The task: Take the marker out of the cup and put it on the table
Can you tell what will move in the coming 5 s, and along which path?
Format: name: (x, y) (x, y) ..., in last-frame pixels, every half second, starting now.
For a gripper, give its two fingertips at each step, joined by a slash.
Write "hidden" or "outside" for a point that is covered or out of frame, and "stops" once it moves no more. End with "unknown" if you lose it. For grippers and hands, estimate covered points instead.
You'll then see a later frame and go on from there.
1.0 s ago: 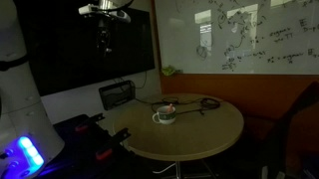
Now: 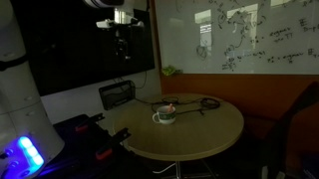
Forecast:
orange marker: (168, 112) (168, 112) (168, 112) (168, 112) (168, 112) (168, 112) (168, 113) (168, 112) (169, 105) (171, 112) (177, 121)
gripper: (127, 64)/(120, 60) (151, 81)/(142, 78) (162, 87)/(151, 85) (163, 94)/(152, 93) (166, 106)/(158, 105) (170, 111)/(163, 110) (171, 114)/(168, 113) (172, 112)/(170, 111) (174, 100)/(172, 100) (177, 108)/(174, 107) (179, 125)/(177, 125)

